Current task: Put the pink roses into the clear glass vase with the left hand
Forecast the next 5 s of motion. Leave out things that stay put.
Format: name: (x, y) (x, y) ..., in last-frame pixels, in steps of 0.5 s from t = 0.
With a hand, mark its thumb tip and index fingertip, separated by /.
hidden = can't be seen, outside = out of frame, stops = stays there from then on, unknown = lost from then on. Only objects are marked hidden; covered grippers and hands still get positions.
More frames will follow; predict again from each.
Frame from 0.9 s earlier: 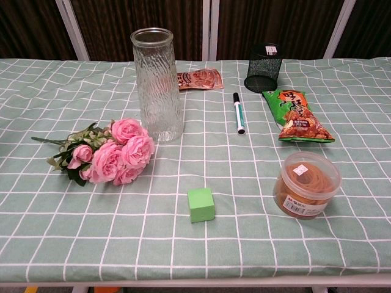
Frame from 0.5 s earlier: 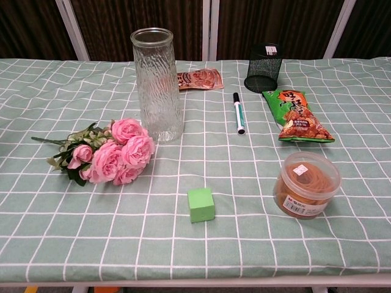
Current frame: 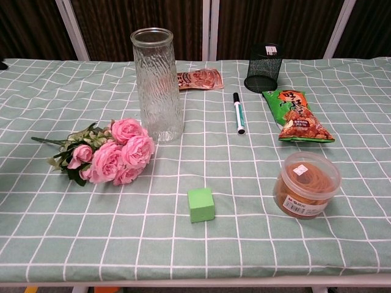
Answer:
pink rose bouquet: (100, 153) (100, 153) (100, 153) (100, 153) (101, 154) (97, 154) (84, 149) (18, 48) hidden hidden hidden
left robot hand: (0, 143)/(8, 67) (57, 172)/(90, 96) (89, 176)/(120, 109) (110, 184)/(145, 123) (114, 186)/(150, 127) (109, 177)/(147, 132) (112, 162)/(128, 120) (44, 63)/(60, 17) outside outside outside

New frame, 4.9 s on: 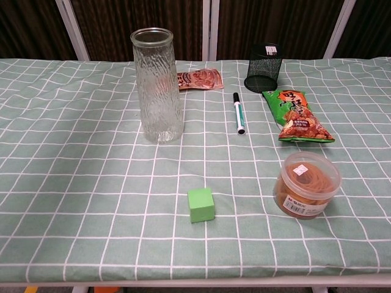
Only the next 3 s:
pink rose bouquet: hidden hidden hidden (132, 4) (146, 10) (159, 15) (159, 15)

